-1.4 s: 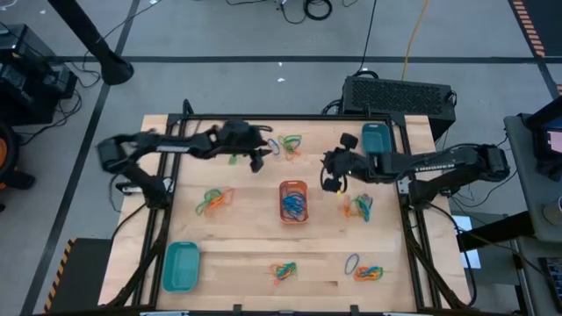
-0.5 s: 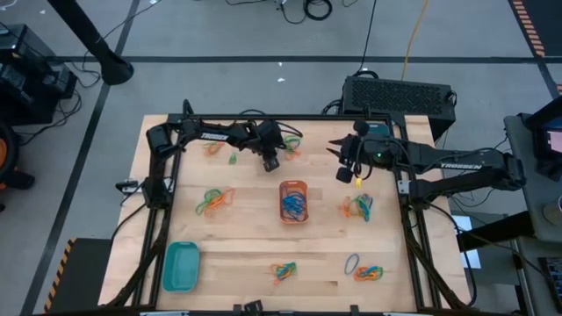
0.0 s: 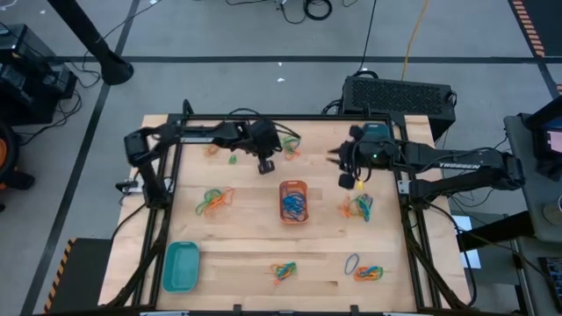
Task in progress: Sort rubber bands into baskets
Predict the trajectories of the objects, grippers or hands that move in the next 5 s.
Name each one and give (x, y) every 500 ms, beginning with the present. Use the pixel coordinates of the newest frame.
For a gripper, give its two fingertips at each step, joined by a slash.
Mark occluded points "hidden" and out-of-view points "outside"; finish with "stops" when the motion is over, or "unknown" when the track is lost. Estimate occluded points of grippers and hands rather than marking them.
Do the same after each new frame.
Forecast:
dark blue rubber band: (352, 263) (352, 263) (352, 263) (352, 263) (352, 263) hidden hidden (350, 265) (340, 254) (322, 235) (311, 223)
robot's left gripper: (273, 154)/(273, 154) (294, 198)/(294, 198) (295, 209)/(295, 211) (296, 200)/(295, 208) (280, 204)/(278, 211) (281, 212)/(278, 220) (280, 213)/(277, 221) (279, 218)/(275, 226) (281, 219)/(278, 227) (302, 230)/(300, 237) (306, 221)/(305, 228)
robot's right gripper: (326, 162)/(327, 156) (326, 176)/(326, 170) (325, 179)/(326, 174) (326, 181)/(326, 176) (337, 235)/(337, 230) (347, 257)/(348, 252) (355, 258)/(356, 253) (358, 261)/(358, 256) (349, 249)/(349, 249) (320, 227)/(320, 227) (308, 212)/(308, 212)

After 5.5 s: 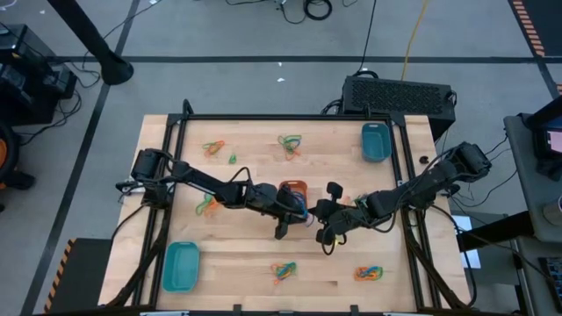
dark blue rubber band: (308, 219) (306, 218) (300, 212) (294, 206) (291, 203) stops
robot's left gripper: (306, 214)/(306, 220) (304, 216)/(304, 216) (297, 196)/(297, 196) (294, 194)/(295, 198) (287, 182)/(289, 189) (246, 175)/(248, 183) (208, 188)/(211, 195) (204, 188)/(207, 194) (207, 192)/(208, 195) (213, 184)/(213, 184) (225, 178)/(225, 178)
robot's right gripper: (308, 211)/(308, 211) (308, 211)/(308, 211) (313, 204)/(315, 197) (314, 202)/(316, 194) (314, 202)/(317, 194) (313, 206)/(315, 197) (310, 206)/(312, 197) stops

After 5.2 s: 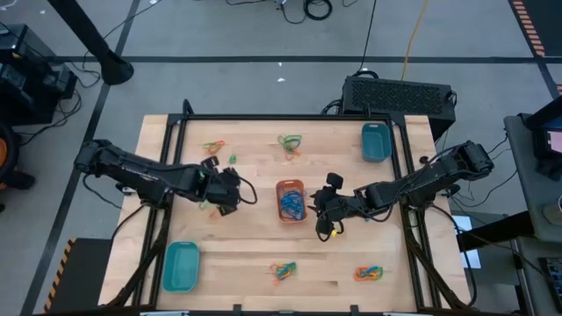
light blue rubber band: hidden hidden hidden hidden hidden hidden (348, 192) (324, 195) (314, 197) (311, 198) (308, 195)
robot's left gripper: (233, 182)/(233, 182) (280, 193)/(280, 193) (289, 187)/(289, 187) (289, 184)/(290, 191) (294, 181)/(295, 188) (294, 181)/(294, 188) (301, 202)/(299, 209) (307, 202)/(306, 210) (309, 197)/(308, 205) stops
robot's right gripper: (308, 205)/(310, 197) (319, 204)/(321, 195) (362, 196)/(367, 189) (377, 202)/(382, 196) (371, 202)/(376, 195) (374, 195)/(374, 195) (356, 180)/(356, 180) (322, 188)/(322, 188) (314, 192)/(314, 192) (311, 192)/(311, 192) (310, 189)/(310, 189)

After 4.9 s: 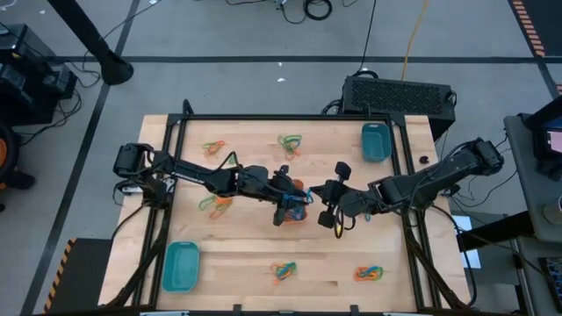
light blue rubber band: (309, 196) (305, 195) (300, 195) (292, 197) stops
robot's left gripper: (308, 196)/(308, 203) (307, 199)/(307, 199) (298, 197)/(298, 197) (288, 193)/(288, 195) (286, 189)/(287, 195) (278, 147)/(280, 153) (271, 134)/(273, 139) (271, 126)/(273, 132) stops
robot's right gripper: (310, 189)/(310, 189) (310, 189)/(310, 189) (314, 193)/(316, 185) (316, 194)/(319, 184) (316, 194)/(319, 184) (316, 193)/(319, 183) (316, 167)/(319, 157) (299, 139)/(302, 131) (297, 142)/(300, 135) (300, 143)/(301, 140) (303, 132)/(303, 132)

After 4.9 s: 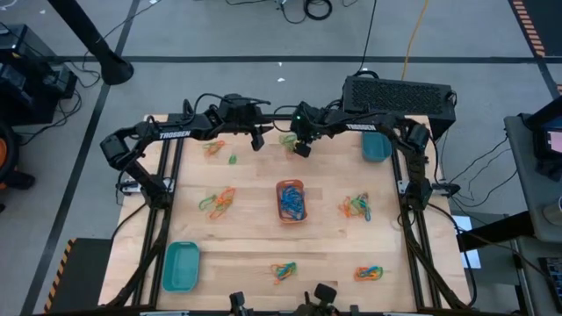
dark blue rubber band: (293, 145) (295, 154) (296, 164) (299, 165) (296, 170) (291, 183) (289, 186) (288, 187) (284, 194) (292, 198) (292, 198)
green rubber band: (286, 144) (291, 154) (296, 164) stops
robot's left gripper: (270, 123)/(272, 128) (272, 135)/(273, 141) (282, 168)/(278, 174) (290, 164)/(289, 170) (287, 160)/(286, 166) (288, 174)/(286, 180) (288, 177)/(287, 179) (286, 181)/(285, 181) (288, 197)/(288, 197) (295, 196)/(295, 196) (295, 189)/(294, 194)
robot's right gripper: (302, 135)/(302, 135) (307, 129)/(307, 129) (299, 152)/(299, 152) (307, 143)/(307, 143) (299, 161)/(299, 161) (288, 177)/(288, 177) (289, 179)/(289, 179) (299, 184)/(300, 178) (324, 188)/(326, 182) stops

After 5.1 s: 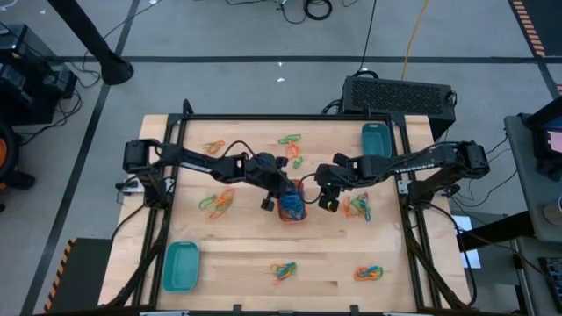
light blue rubber band: (371, 270) (371, 270) (371, 270) hidden hidden hidden hidden (337, 251) (314, 242) (299, 238) (298, 239)
robot's left gripper: (295, 188)/(293, 194) (275, 188)/(273, 196) (271, 221)/(266, 228) (273, 228)/(269, 235) (274, 229)/(270, 235) (274, 229)/(270, 235) (275, 229)/(271, 235) (284, 239)/(279, 246) (296, 241)/(291, 248) (298, 237)/(293, 244) (298, 234)/(294, 241)
robot's right gripper: (322, 188)/(324, 182) (320, 206)/(322, 201) (347, 262)/(348, 257) (374, 271)/(373, 263) (378, 272)/(376, 265) (380, 269)/(379, 264) (381, 263)/(381, 263) (350, 249)/(350, 249) (309, 234)/(309, 234) (311, 240)/(311, 240) (308, 239)/(308, 239)

